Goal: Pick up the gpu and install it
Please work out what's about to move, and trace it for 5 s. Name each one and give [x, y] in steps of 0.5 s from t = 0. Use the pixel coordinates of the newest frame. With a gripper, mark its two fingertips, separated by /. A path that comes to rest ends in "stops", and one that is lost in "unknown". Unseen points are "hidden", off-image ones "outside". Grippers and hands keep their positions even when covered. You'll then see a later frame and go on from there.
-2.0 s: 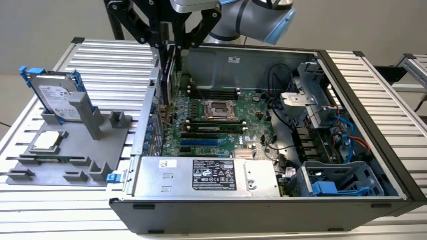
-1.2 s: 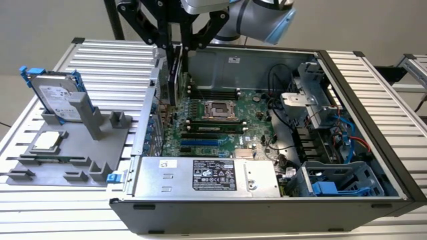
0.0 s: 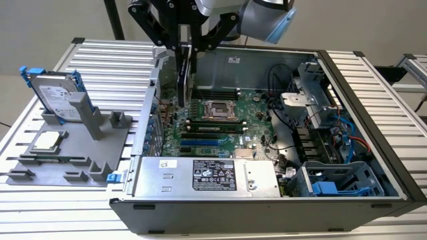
graphics card: [186, 71] [189, 71] [192, 72] [195, 72] [198, 72] [202, 72] [204, 72] [207, 73] [209, 73] stops
gripper: [189, 68]/[189, 68] [192, 68]/[192, 68] [196, 69]/[196, 69] [199, 69]/[199, 69] [202, 69]/[202, 69] [205, 70]/[205, 70] [207, 70]/[207, 70] [210, 71]/[210, 71] [212, 71]/[212, 71] stops

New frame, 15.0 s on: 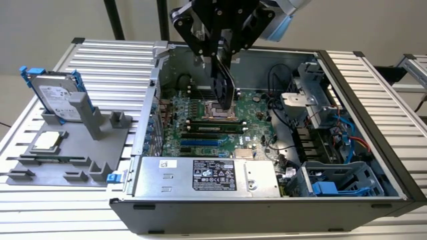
graphics card: [214, 71] [213, 70] [212, 70] [211, 69] [210, 68] [208, 68] [207, 68] [206, 67] [205, 67] stops

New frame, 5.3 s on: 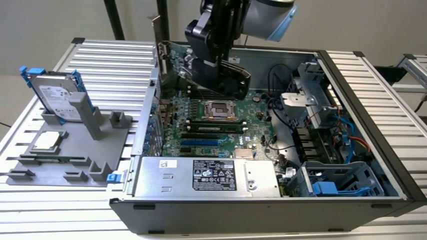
graphics card: [202, 67] [200, 68] [199, 69] [199, 70] [198, 70] [197, 71] stops

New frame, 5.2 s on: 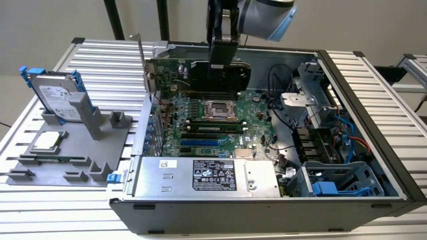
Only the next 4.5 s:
graphics card: [195, 74] [197, 74] [201, 76] [202, 77] stops
gripper: [216, 72]/[216, 72] [218, 73]/[218, 73] [222, 74]/[222, 74] [222, 76]/[222, 76] stops

